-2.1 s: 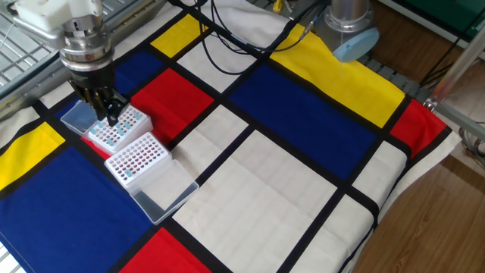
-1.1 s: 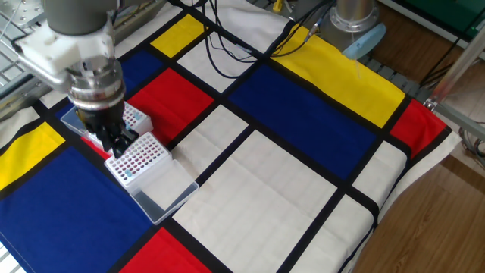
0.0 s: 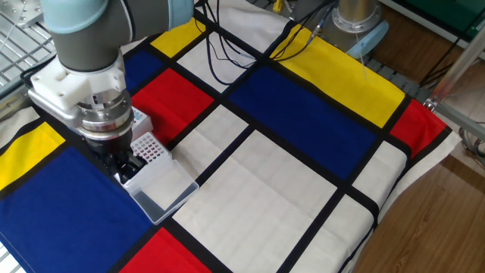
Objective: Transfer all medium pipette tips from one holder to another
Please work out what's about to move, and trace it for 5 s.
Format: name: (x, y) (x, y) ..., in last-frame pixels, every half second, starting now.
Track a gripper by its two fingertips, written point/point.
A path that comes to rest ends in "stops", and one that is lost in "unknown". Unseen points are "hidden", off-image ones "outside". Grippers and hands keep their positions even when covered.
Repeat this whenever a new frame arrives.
light blue pipette tip: hidden hidden hidden hidden hidden hidden hidden (119, 171) (113, 162) (104, 148) (94, 135)
black robot gripper: (124, 182)/(130, 177) (124, 186)/(130, 181) (125, 185)/(132, 180) (124, 182)/(130, 177) (122, 180)/(128, 175) (121, 181)/(127, 177) (119, 180)/(124, 177) (114, 172)/(118, 169) (109, 162)/(113, 159) (99, 148)/(104, 145) (89, 135)/(94, 132)

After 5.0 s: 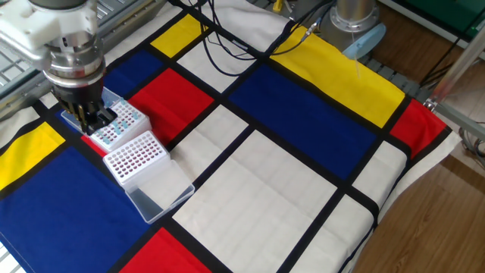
black robot gripper: (89, 135)/(94, 132) (86, 129)/(90, 126) (85, 126)/(89, 123) (86, 127)/(91, 124) (88, 128)/(93, 125) (91, 128)/(96, 125) (95, 129)/(99, 126) (99, 129)/(103, 126) (100, 132)/(106, 128) (104, 141)/(110, 136) (111, 158)/(117, 153)

